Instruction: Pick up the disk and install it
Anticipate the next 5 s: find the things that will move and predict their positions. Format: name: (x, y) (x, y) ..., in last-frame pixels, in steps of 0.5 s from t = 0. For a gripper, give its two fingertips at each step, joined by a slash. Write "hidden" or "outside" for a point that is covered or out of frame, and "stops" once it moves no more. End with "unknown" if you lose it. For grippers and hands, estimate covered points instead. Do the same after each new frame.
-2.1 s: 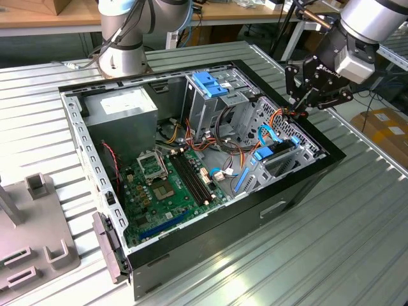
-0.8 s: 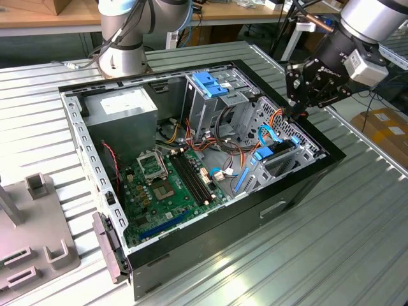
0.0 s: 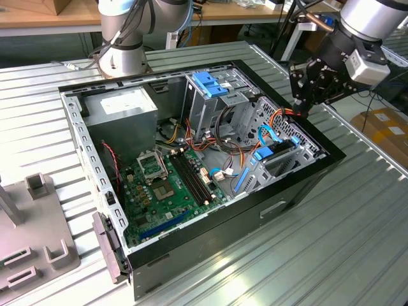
gripper: (295, 109)/(301, 111) (299, 111)/(306, 112) (303, 109)/(309, 110) (306, 107)/(312, 109) (307, 107)/(313, 109) (308, 110)/(314, 112) (310, 114)/(317, 115) (308, 113)/(315, 114) stops

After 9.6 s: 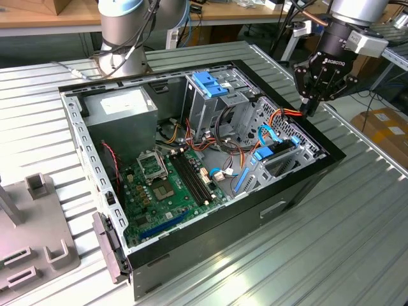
multicolored SATA power cable: (276, 115) (276, 115) (276, 115) (276, 115) (275, 116) (274, 117) (273, 117) (270, 118) (265, 120) (259, 122) (259, 122)
gripper: (303, 111)/(309, 112) (303, 111)/(309, 112) (304, 111)/(307, 112) (304, 111)/(307, 112) (304, 111)/(307, 112) (302, 112)/(304, 112) (303, 110)/(306, 110) (298, 111)/(301, 112) (292, 114)/(295, 114) (287, 116)/(290, 116) (287, 116)/(290, 116)

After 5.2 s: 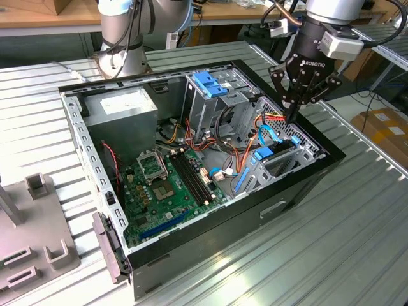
gripper: (287, 116)/(290, 116) (285, 117)/(288, 117) (285, 117)/(288, 117) (283, 117)/(287, 118) (282, 118)/(285, 118) (280, 118)/(283, 119) (279, 118)/(282, 119) stops

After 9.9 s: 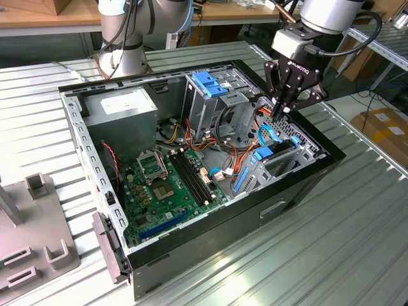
multicolored SATA power cable: (256, 120) (256, 120) (256, 120) (256, 120) (257, 120) (258, 121) (261, 125) (263, 128) stops
gripper: (276, 114)/(278, 116) (276, 114)/(278, 116) (276, 114)/(278, 116) (276, 114)/(278, 116) (276, 114)/(278, 116) (278, 116)/(280, 117) (283, 121)/(285, 123) (287, 126)/(290, 128) stops

